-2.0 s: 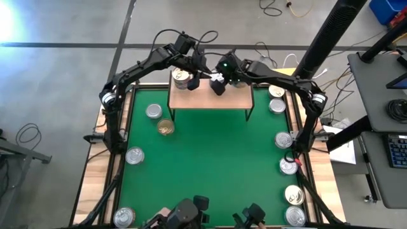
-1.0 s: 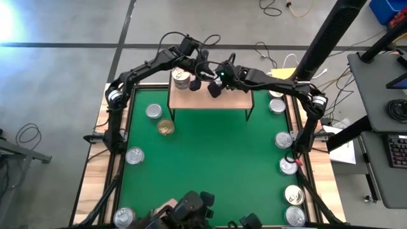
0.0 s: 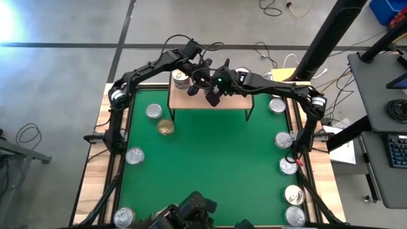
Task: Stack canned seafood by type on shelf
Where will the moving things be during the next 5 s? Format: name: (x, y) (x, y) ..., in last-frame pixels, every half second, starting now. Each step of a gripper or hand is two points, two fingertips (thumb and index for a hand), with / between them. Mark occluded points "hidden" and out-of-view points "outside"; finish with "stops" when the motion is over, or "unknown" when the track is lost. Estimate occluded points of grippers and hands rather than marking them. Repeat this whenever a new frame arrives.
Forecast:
silver can with blue label: (212, 84) (211, 85) (211, 86) (212, 85) (213, 84) (215, 82) (219, 79) (221, 77) stops
robot's left gripper: (215, 86)/(213, 89) (214, 86)/(213, 89) (216, 79)/(215, 82) (192, 85)/(189, 88) (187, 97)/(184, 99) (176, 108)/(173, 110) (174, 107)/(172, 110) (176, 107)/(173, 110) (184, 109)/(182, 112) (190, 114)/(190, 117) (194, 154)/(193, 158)
robot's right gripper: (209, 94)/(219, 83) (214, 98)/(223, 85) (213, 87)/(224, 74) (212, 83)/(218, 74) (209, 82)/(210, 80) (218, 77)/(218, 77) (221, 76)/(221, 76) (220, 74)/(220, 74) (221, 66)/(221, 66) (238, 123)/(238, 123) (262, 170)/(262, 170)

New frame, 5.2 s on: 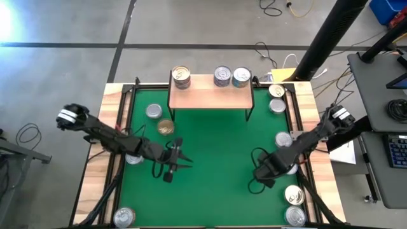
silver pull-tab can: (288, 166) (288, 166) (249, 182) (245, 182) (241, 181) (235, 181) (221, 178) (215, 177) stops
robot's left gripper: (193, 163)/(192, 167) (197, 171)/(197, 174) (199, 171)/(199, 174) (196, 186)/(195, 189) (196, 186)/(195, 190) (198, 187)/(197, 191) (201, 185)/(199, 193) (199, 169)/(200, 184) (208, 170)/(208, 187) (215, 173)/(214, 190) (216, 174)/(215, 191)
robot's right gripper: (277, 170)/(277, 170) (291, 167)/(291, 167) (251, 184)/(251, 184) (268, 183)/(268, 182) (241, 194)/(241, 194) (259, 189)/(260, 186) (234, 192)/(236, 181) (234, 193)/(236, 178) (230, 189)/(232, 173) (220, 175)/(223, 160) (222, 180)/(225, 165)

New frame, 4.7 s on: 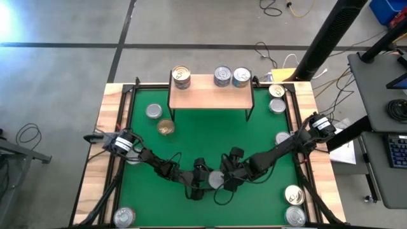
silver pull-tab can: (217, 179) (216, 180) (216, 180) (216, 170) (213, 149) (207, 125) (202, 101) (200, 96) (201, 92) (203, 88) (205, 86)
robot's left gripper: (215, 173)/(214, 191) (216, 174)/(215, 191) (217, 174)/(216, 190) (215, 167)/(216, 183) (207, 124)/(213, 139) (196, 95)/(205, 107) (194, 92)/(203, 105) (192, 93)/(202, 106) (186, 86)/(195, 100) (188, 81)/(198, 96) (195, 76)/(204, 91)
robot's right gripper: (221, 176)/(224, 161) (219, 180)/(222, 165) (214, 177)/(216, 162) (223, 172)/(227, 156) (225, 160)/(230, 143) (208, 115)/(213, 104) (199, 95)/(199, 94) (197, 96)/(197, 96) (199, 95)/(199, 95) (203, 83)/(203, 82) (211, 68)/(211, 68)

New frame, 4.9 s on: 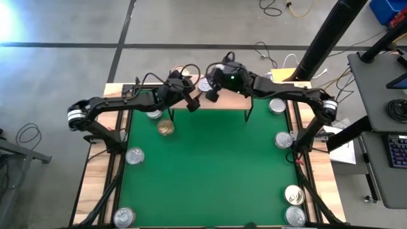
hand on the left: outside (181, 228)/(174, 222) (180, 228)/(173, 218) (181, 228)/(174, 215) (177, 226)/(171, 205) (177, 227)/(170, 209) (176, 228)/(170, 212) (176, 228)/(169, 216) (176, 228)/(169, 222) outside outside
robot's left gripper: (192, 77)/(202, 92) (201, 71)/(209, 86) (201, 68)/(208, 83) (200, 71)/(208, 85) (197, 66)/(204, 80) (195, 66)/(203, 81) (196, 69)/(203, 84) (196, 67)/(204, 82) (196, 66)/(205, 81) (199, 72)/(206, 87) (217, 107)/(218, 124)
robot's right gripper: (205, 74)/(205, 74) (221, 66)/(221, 66) (222, 68)/(222, 68) (222, 78)/(222, 78) (221, 80)/(221, 80) (220, 81)/(220, 81) (222, 79)/(222, 78) (220, 77)/(220, 77) (219, 79)/(219, 79) (223, 76)/(223, 76) (233, 120)/(233, 120)

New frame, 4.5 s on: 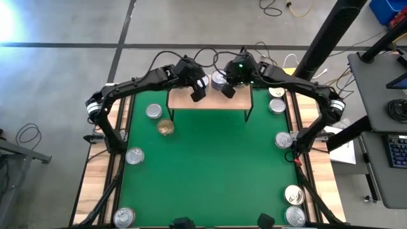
silver pull-tab can: (283, 141) (283, 141) (283, 141) (283, 141) (263, 152) (236, 166) (235, 167) (233, 169) stops
robot's left gripper: (199, 72)/(206, 87) (217, 107)/(218, 124) (206, 132)/(207, 149) (196, 154)/(193, 171) (194, 160)/(190, 176) (209, 166)/(205, 182) (225, 161)/(220, 176) (222, 171)/(217, 185) (214, 168)/(210, 182) (215, 166)/(212, 180) (214, 152)/(216, 166)
robot's right gripper: (223, 76)/(223, 76) (233, 120)/(233, 120) (256, 146)/(256, 146) (282, 141)/(282, 140) (254, 153)/(254, 153) (244, 184)/(244, 184) (244, 175)/(244, 175) (242, 173)/(242, 173) (251, 187)/(252, 184) (243, 184)/(249, 170) (236, 178)/(242, 164)

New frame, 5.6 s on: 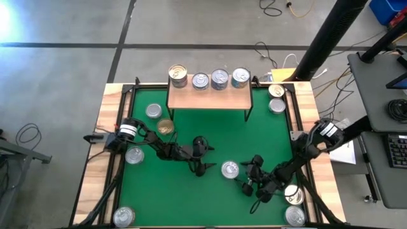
silver pull-tab can: (230, 170) (227, 172) (228, 172) (228, 173) (226, 170) (222, 153) (219, 123) (217, 104) (219, 101) stops
robot's left gripper: (214, 150)/(216, 164) (217, 155)/(218, 169) (219, 156)/(220, 170) (219, 156)/(220, 170) (219, 156)/(220, 170) (208, 144)/(209, 159) (198, 121)/(198, 138) (199, 99)/(199, 115) (202, 92)/(201, 108) (207, 90)/(206, 106) (218, 86)/(219, 101)
robot's right gripper: (234, 179)/(240, 164) (225, 181)/(230, 165) (222, 177)/(228, 162) (220, 175)/(226, 160) (219, 175)/(225, 160) (222, 164)/(228, 149) (217, 124)/(224, 109) (213, 112)/(218, 97) (218, 103)/(220, 90) (218, 105)/(221, 91) (217, 106)/(222, 93)

